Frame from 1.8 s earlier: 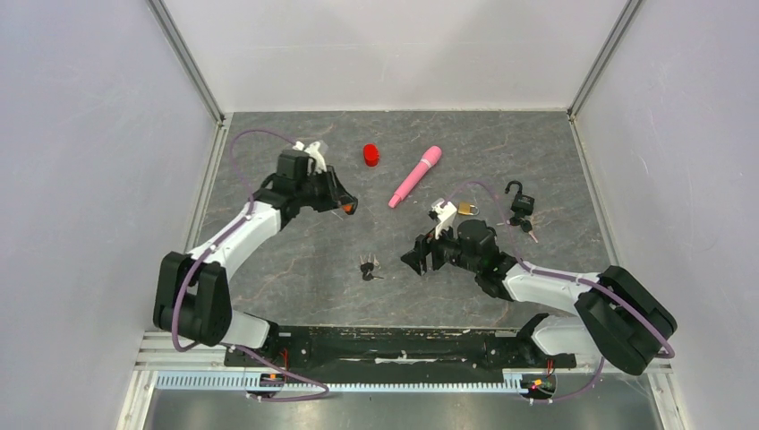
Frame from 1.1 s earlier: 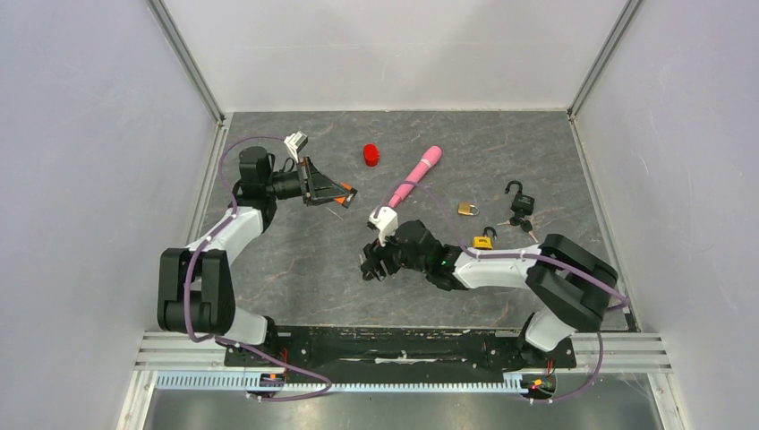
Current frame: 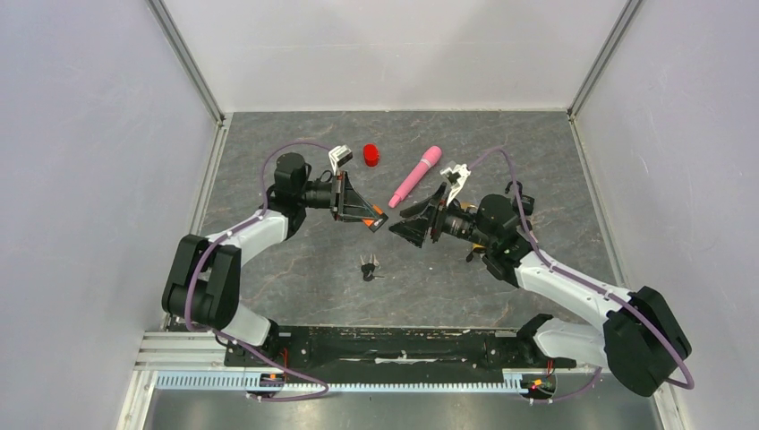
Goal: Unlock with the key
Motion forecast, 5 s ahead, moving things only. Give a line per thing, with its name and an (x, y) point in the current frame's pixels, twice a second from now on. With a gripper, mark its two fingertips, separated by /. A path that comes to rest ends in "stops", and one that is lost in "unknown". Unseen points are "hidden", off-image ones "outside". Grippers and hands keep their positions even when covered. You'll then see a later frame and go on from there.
orange and black padlock: (374, 217) (385, 219) (387, 217) (390, 217) (392, 215) (394, 214) (395, 213) (396, 214) (397, 215) (362, 205) (337, 197)
robot's left gripper: (379, 218)/(379, 216) (390, 218)/(391, 217) (394, 218)/(394, 216) (397, 219)/(397, 217) (398, 220)/(399, 218) (397, 219)/(400, 215) (386, 214)/(393, 207) (395, 220)/(402, 212) (398, 214)/(400, 211) (362, 203)/(363, 199) (333, 197)/(333, 193)
robot's right gripper: (390, 226)/(399, 213) (392, 229)/(402, 214) (394, 242)/(411, 217) (385, 240)/(403, 215) (388, 231)/(404, 211) (391, 228)/(403, 214) (393, 227)/(407, 216) (393, 229)/(407, 218) (392, 229)/(406, 218) (382, 228)/(405, 212) (369, 245)/(387, 231)

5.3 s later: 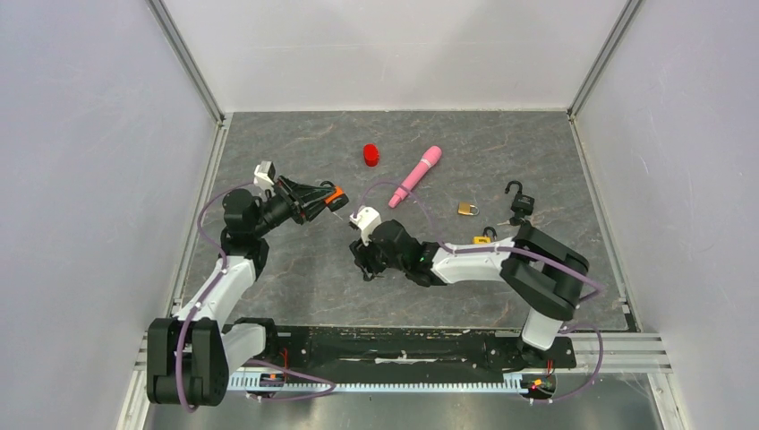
orange and black padlock: (333, 196) (334, 199) (334, 202) (334, 202) (334, 202) (334, 202) (336, 202) (336, 204) (336, 204) (337, 205) (346, 209)
bunch of black-headed keys: (369, 268) (387, 275) (418, 281) (431, 279) (431, 280) (429, 280) (430, 280) (431, 281) (431, 282) (431, 280) (425, 270)
robot's left gripper: (335, 194)/(334, 189) (335, 196)/(334, 191) (336, 200)/(335, 196) (335, 200)/(335, 196) (335, 200)/(335, 196) (335, 200)/(335, 196) (336, 200)/(336, 196) (337, 202)/(336, 198) (337, 202)/(337, 198) (337, 202)/(337, 198) (347, 207)/(347, 203)
robot's right gripper: (357, 259)/(369, 248) (378, 264)/(383, 259) (416, 269)/(417, 268) (424, 266)/(424, 266) (427, 269)/(430, 267) (422, 270)/(429, 267) (423, 267)/(435, 260) (421, 273)/(433, 266) (423, 277)/(434, 270) (426, 274)/(430, 271) (423, 255)/(427, 252)

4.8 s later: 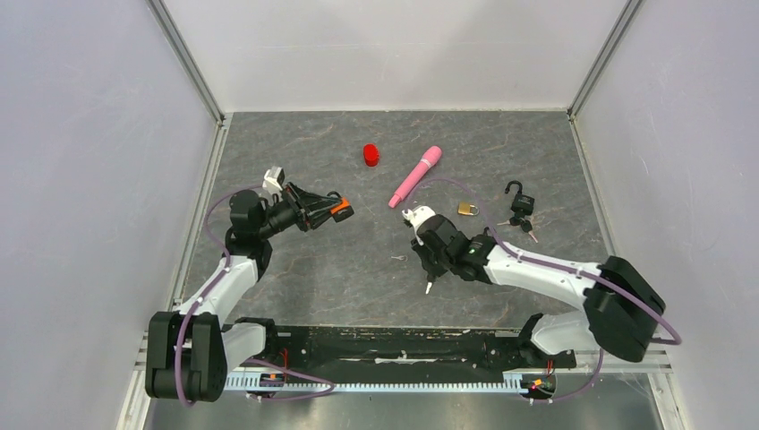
orange and black padlock: (339, 207) (361, 214) (374, 216) (378, 215) (378, 215) (378, 216) (378, 217) (377, 217) (379, 217) (381, 216) (387, 216)
bunch of black-headed keys: (431, 278) (414, 254) (404, 247) (401, 247) (399, 246) (399, 246) (398, 246) (398, 246) (398, 244) hidden hidden
robot's left gripper: (341, 205)/(341, 201) (363, 213)/(364, 209) (378, 214)/(379, 209) (381, 211)/(382, 207) (379, 213)/(381, 209) (380, 213)/(382, 209) (380, 213)/(383, 209) (380, 215)/(383, 211) (381, 214)/(384, 210) (384, 213)/(387, 210) (392, 213)/(395, 210)
robot's right gripper: (426, 264)/(430, 261) (414, 245)/(418, 241) (399, 239)/(403, 234) (397, 241)/(401, 236) (395, 239)/(399, 234) (395, 240)/(399, 235) (396, 240)/(399, 235) (396, 239)/(400, 235) (395, 239)/(399, 235) (395, 237)/(399, 232) (399, 233)/(404, 229)

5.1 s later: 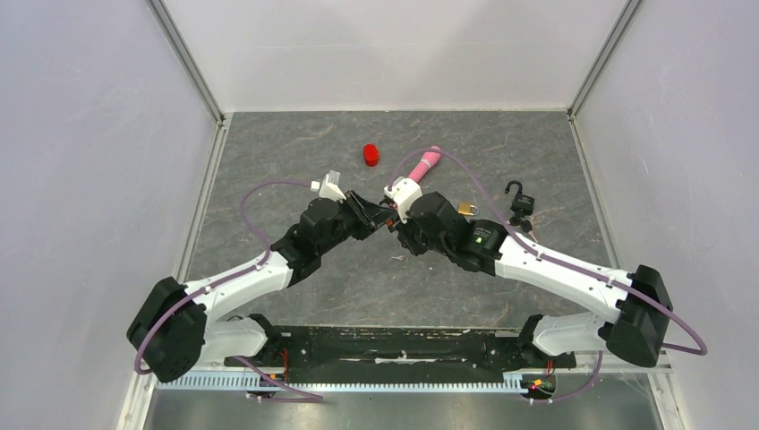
orange and black padlock: (389, 216) (379, 208) (379, 201) (381, 200) (383, 202) (384, 205) (383, 204) (382, 202) (384, 198) (391, 190) (395, 185)
bunch of black-headed keys: hidden (389, 226) (391, 223) (394, 222) (395, 224) (397, 227) (398, 225) (398, 222) (399, 220) (404, 212) (406, 208)
robot's left gripper: (393, 215)/(396, 212) (375, 206)/(377, 202) (378, 197)/(379, 193) (380, 196)/(381, 192) (382, 198)/(383, 195) (384, 202)/(385, 199) (382, 201)/(384, 198) (382, 200)/(383, 197) (384, 198)/(386, 195) (392, 187)/(393, 186) (396, 182)/(398, 181)
robot's right gripper: (401, 233)/(405, 230) (404, 233)/(420, 215) (400, 237)/(416, 219) (393, 229)/(407, 214) (389, 223)/(402, 210) (390, 220)/(400, 210) (390, 221)/(403, 209) (395, 219)/(400, 214) (397, 216)/(398, 215) (403, 204)/(405, 203) (404, 200)/(405, 198)

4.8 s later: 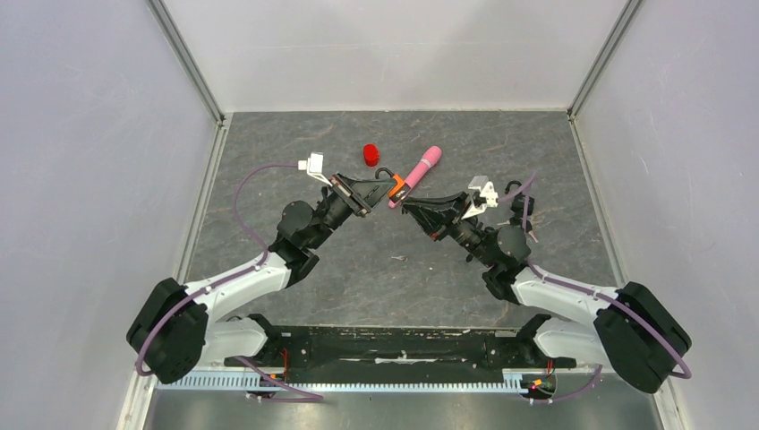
orange and black padlock: (395, 185) (394, 188) (387, 200) (384, 204) (386, 213) (384, 219) stops
bunch of black-headed keys: (407, 208) (403, 212) (398, 221) (395, 224) (396, 232) (396, 235) (397, 238) (397, 242) (398, 237) stops
robot's left gripper: (396, 184)/(398, 183) (396, 186)/(398, 185) (387, 198)/(391, 196) (384, 202)/(388, 200) (385, 210)/(389, 208) (381, 217)/(384, 214) (384, 221)/(387, 217) (386, 223)/(389, 220) (387, 220)/(389, 216) stops
robot's right gripper: (405, 200)/(406, 199) (402, 204)/(404, 203) (395, 215)/(397, 213) (394, 217)/(396, 215) (394, 224)/(407, 211) (403, 241)/(415, 224) (399, 247)/(405, 235) (398, 247)/(400, 241) (398, 239)/(399, 236) (400, 230)/(401, 230) (393, 247)/(413, 221)

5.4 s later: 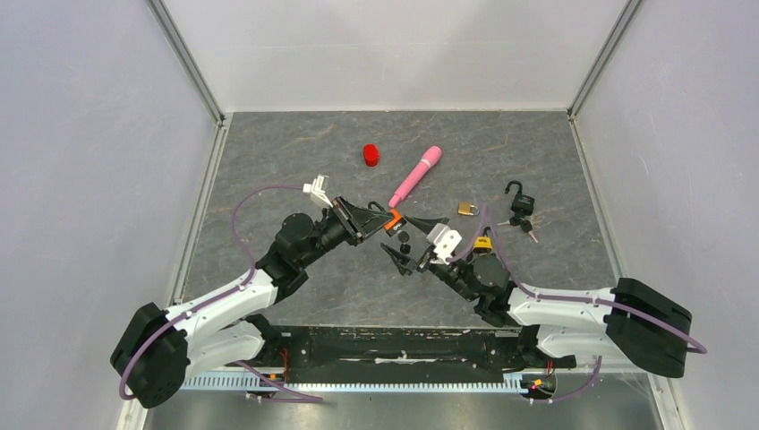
orange and black padlock: (390, 220) (390, 220) (392, 223) (395, 227) (402, 224) (409, 222) (418, 227) (434, 233) hidden hidden (453, 239)
bunch of black-headed keys: (404, 241) (404, 240) (407, 243) (412, 246) (417, 243) (422, 242) (432, 248) hidden hidden (454, 261) (454, 260)
robot's left gripper: (391, 216)/(393, 214) (391, 217)/(393, 215) (380, 213)/(386, 206) (378, 209)/(385, 203) (394, 210)/(397, 209) (393, 213)/(396, 211) (398, 227)/(401, 224) (379, 238)/(386, 230) (313, 210)/(337, 200) (278, 209)/(311, 203) (273, 214)/(306, 207)
robot's right gripper: (382, 242)/(403, 216) (384, 231)/(397, 217) (390, 236)/(402, 221) (391, 241)/(403, 225) (399, 234)/(410, 220) (404, 229)/(417, 215) (415, 240)/(428, 227) (433, 240)/(446, 229) (448, 243)/(462, 235) (438, 224)/(463, 214) (453, 200)/(476, 197)

